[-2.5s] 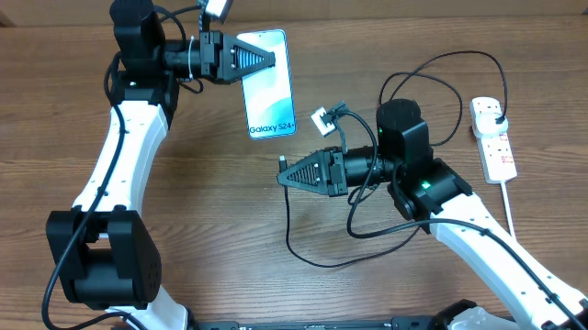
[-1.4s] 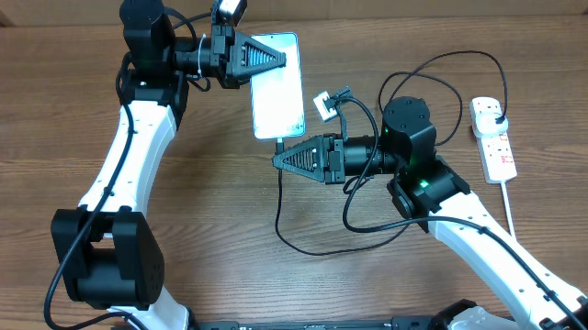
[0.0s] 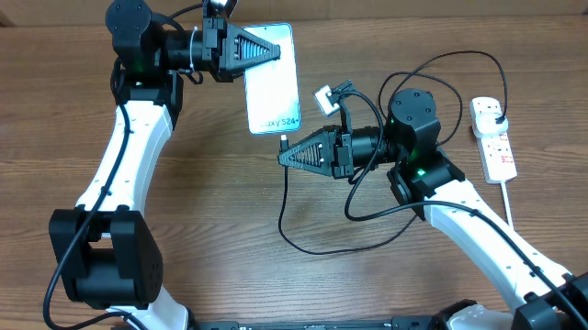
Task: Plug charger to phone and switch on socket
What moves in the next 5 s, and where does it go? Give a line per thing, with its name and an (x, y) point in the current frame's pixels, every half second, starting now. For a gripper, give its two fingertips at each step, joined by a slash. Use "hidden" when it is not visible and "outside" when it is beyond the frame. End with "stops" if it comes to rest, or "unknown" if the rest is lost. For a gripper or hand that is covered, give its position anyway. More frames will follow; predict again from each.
Galaxy smartphone: (271, 79) (271, 78) (277, 79) (277, 79) (280, 79) stops

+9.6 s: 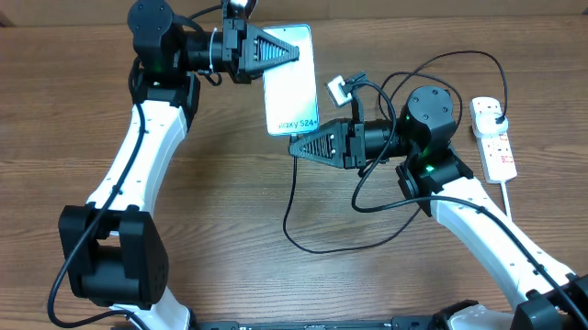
Galaxy smartphone: (290, 80) (280, 88) (272, 114) (252, 133) (251, 152) (244, 155) (242, 157) (247, 171) (248, 172) stops
black charger cable plug: (294, 141) (283, 149) (278, 170) (265, 182) (265, 195) (248, 201) (243, 201) (247, 211) stops
robot's left gripper: (297, 54)/(297, 54) (283, 56)/(283, 56) (276, 97)/(276, 97) (254, 107)/(254, 107) (251, 144)/(251, 144) (246, 132)/(246, 132) (247, 141)/(248, 141) (252, 155)/(253, 155) (243, 159)/(251, 157) (234, 158)/(252, 153) (214, 143)/(236, 138)
robot's right gripper: (292, 147)/(292, 146) (294, 142)/(294, 138) (293, 148)/(301, 150) (296, 152)/(311, 155) (298, 150)/(316, 153) (299, 150)/(317, 154) (301, 155)/(321, 160) (301, 157)/(321, 161) stops

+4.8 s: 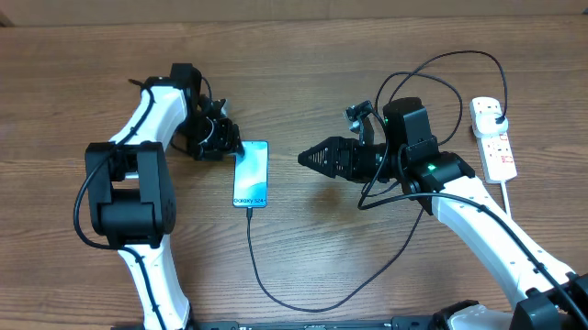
robot's left gripper: (222, 158)/(242, 153) (202, 105)/(227, 101) (169, 75)/(207, 73) (157, 99)/(211, 97) stops
robot's right gripper: (302, 159)/(322, 164) (302, 160)/(326, 165) (319, 169)/(353, 175) (353, 158)/(389, 161) (490, 135)/(490, 135) (544, 121)/(544, 121) (539, 122)/(539, 122) (528, 129)/(528, 129) (520, 131)/(520, 131) (515, 131)/(515, 131) (510, 130)/(510, 130)

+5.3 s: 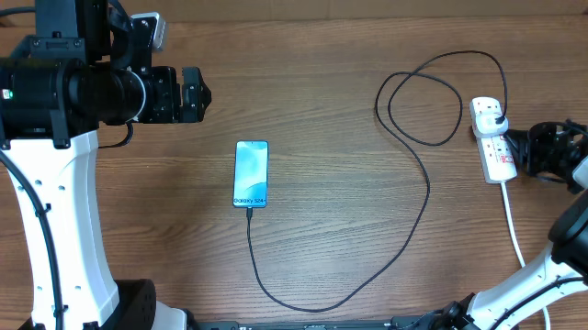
robot's right gripper: (507, 134)/(507, 134) (505, 134)/(505, 134) (504, 135)/(504, 135) (503, 136)/(503, 136) (502, 137)/(502, 137) (502, 137)/(502, 137) (556, 129)/(556, 129) (510, 83)/(510, 83) (419, 127)/(425, 127) (392, 175)/(448, 168) (398, 157)/(456, 153)

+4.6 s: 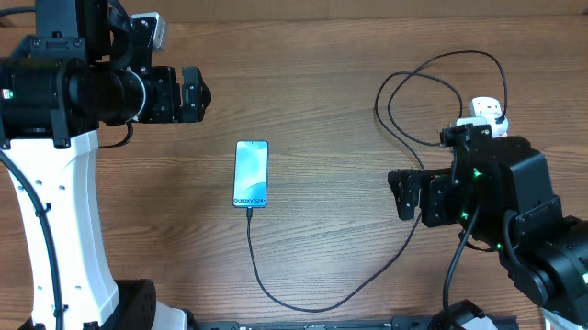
robot's left gripper: (153, 100)/(209, 97) (153, 100)/(209, 97) (152, 100)/(208, 97) (152, 100)/(208, 97) (152, 100)/(208, 97) (152, 100)/(208, 97) (152, 100)/(208, 97) (151, 100)/(207, 97) (145, 177)/(203, 176) (155, 201)/(208, 203) (157, 179)/(211, 186)
robot's right gripper: (393, 178)/(449, 171) (410, 147)/(468, 146) (438, 142)/(489, 139) (424, 173)/(470, 167) (421, 180)/(465, 175) (411, 186)/(453, 183) stops

